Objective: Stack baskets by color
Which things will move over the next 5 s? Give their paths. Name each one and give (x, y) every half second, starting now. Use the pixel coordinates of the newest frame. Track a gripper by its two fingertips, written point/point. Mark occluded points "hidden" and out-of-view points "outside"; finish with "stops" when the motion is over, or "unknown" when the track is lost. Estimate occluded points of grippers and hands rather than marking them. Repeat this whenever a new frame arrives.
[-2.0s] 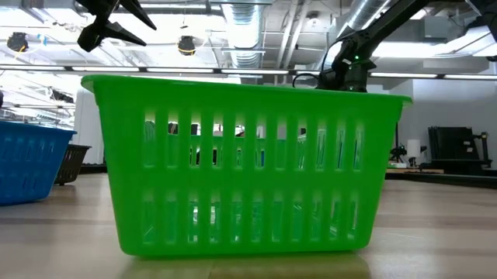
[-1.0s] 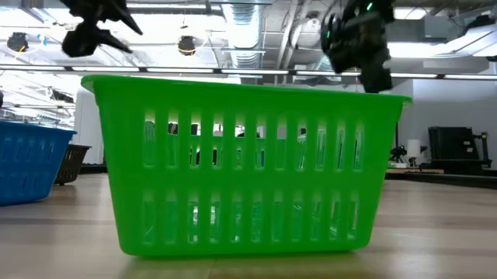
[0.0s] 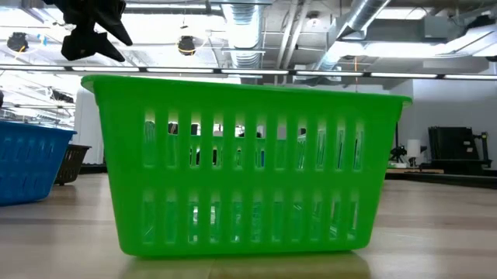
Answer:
green plastic basket: hidden hidden hidden hidden (449, 47) (283, 68) (266, 99) (263, 113) (262, 121) (262, 122) hidden
robot's left gripper: (124, 59)/(130, 45) (124, 59)/(130, 46) (123, 60)/(130, 46) (122, 60)/(129, 46) (122, 60)/(128, 46) (123, 59)/(128, 46) (124, 64)/(133, 53) stops
robot's right gripper: outside outside outside outside (427, 84)/(427, 85) (292, 75)/(292, 76) (263, 93)/(263, 94) (256, 120)/(256, 120) (249, 120)/(249, 120) (248, 119)/(248, 120) (247, 129)/(246, 129)

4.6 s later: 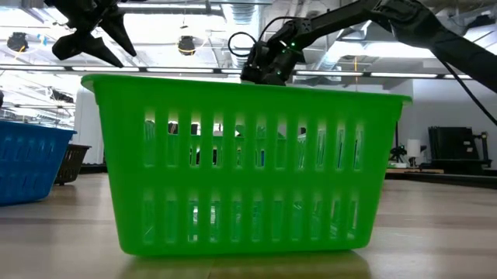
black plastic basket: (56, 164) (56, 164) (56, 164) (56, 164) (56, 164) (56, 164) (56, 164) (63, 164) (82, 164) (101, 164) (109, 164)
robot's left gripper: (123, 66)/(134, 56) (123, 66)/(134, 56) (123, 66)/(134, 56) (123, 66)/(134, 56) (132, 63)/(143, 50) (79, 95)/(87, 89) (35, 110)/(32, 102) (23, 132)/(14, 127) (58, 150)/(56, 151) (152, 158)/(153, 158) (214, 115)/(217, 108)
robot's right gripper: (248, 119)/(248, 120) (246, 129)/(245, 129) (248, 129)/(247, 129) (250, 129)/(248, 130) (255, 55)/(254, 60) outside outside outside outside outside outside/(284, 5)

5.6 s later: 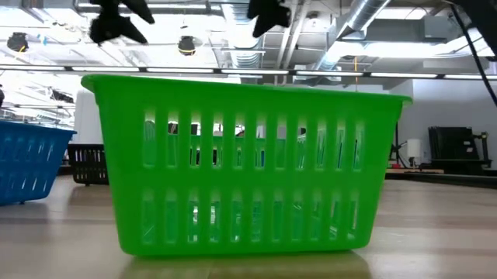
black plastic basket: (109, 164) (114, 163) (120, 162) (126, 164) (126, 163) (158, 134) (214, 87) (267, 76) (320, 73) hidden hidden
robot's left gripper: (148, 44)/(155, 27) (122, 14)/outside (113, 23)/(120, 7) (112, 28)/(120, 15) stops
robot's right gripper: (252, 19)/(256, 37) (179, 99)/(189, 109) (171, 164)/(184, 168) (191, 172)/(192, 172) (191, 171)/(192, 171) (189, 140)/(189, 140) (232, 90)/(232, 90) (310, 64)/(310, 64) (350, 69)/(351, 69) (365, 98)/(365, 99) (369, 126)/(369, 126)

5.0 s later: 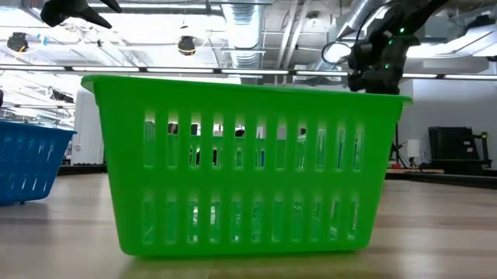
blue plastic basket: (14, 163) (14, 163) (14, 163) (14, 163) (14, 163) (14, 163) (14, 163) (39, 159) (80, 152) (120, 143) (156, 120)
robot's left gripper: (112, 28)/(121, 15) (112, 29)/(122, 15) (114, 30)/(124, 12) (86, 48)/(89, 21) (42, 83)/(11, 54) (36, 112)/outside (68, 116)/(37, 84) (38, 186)/(6, 177) (102, 167)/(102, 167) (172, 128)/(172, 128) (207, 81)/(207, 81)
robot's right gripper: (369, 126)/(369, 126) (366, 146)/(366, 146) (367, 151)/(369, 153) (359, 90)/(364, 96) (367, 41)/(373, 55) (373, 20)/(381, 39) (381, 11)/(384, 33) outside/(396, 19) (385, 3)/(384, 24) (336, 42)/(346, 58) (274, 62)/(286, 76)

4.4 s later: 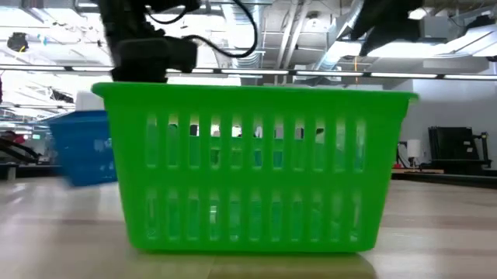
blue plastic basket: (113, 147) (149, 124) (185, 101) (221, 78) (224, 77) (227, 76) (237, 72) (253, 64) (272, 81) (304, 71) (312, 85)
robot's left gripper: (158, 137)/(158, 137) (203, 88)/(203, 88) (208, 76)/(208, 76) (215, 73)/(215, 73) (219, 72)/(219, 72) (218, 73)/(218, 73) (231, 66)/(232, 66) (242, 60)/(243, 60) (243, 29)/(256, 14) outside outside
robot's right gripper: (353, 40)/(361, 55) (284, 59)/(296, 74) (260, 51)/(273, 64) (255, 56)/(269, 67) (255, 51)/(268, 63) (253, 46)/(266, 57) (260, 55)/(272, 64) (277, 70)/(278, 71) (292, 87)/(292, 87) (328, 78)/(328, 78) (333, 107)/(333, 107)

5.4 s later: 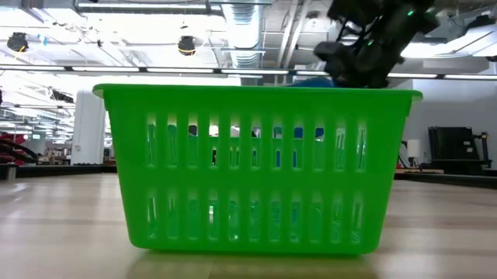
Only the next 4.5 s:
green plastic basket: (256, 167) (256, 167) (256, 167) (256, 167) (256, 167) (256, 167) (271, 162) (314, 119) (251, 54) (262, 91)
blue plastic basket: (309, 109) (307, 135) (311, 147) (313, 159) stops
robot's right gripper: (330, 125)/(330, 125) (329, 141)/(330, 141) (332, 153)/(338, 157) (331, 92)/(346, 105) (374, 62)/(399, 87) (325, 93)/(359, 122) (311, 128)/(350, 151) (329, 152)/(332, 153) (265, 60)/(266, 61) (268, 97)/(269, 97)

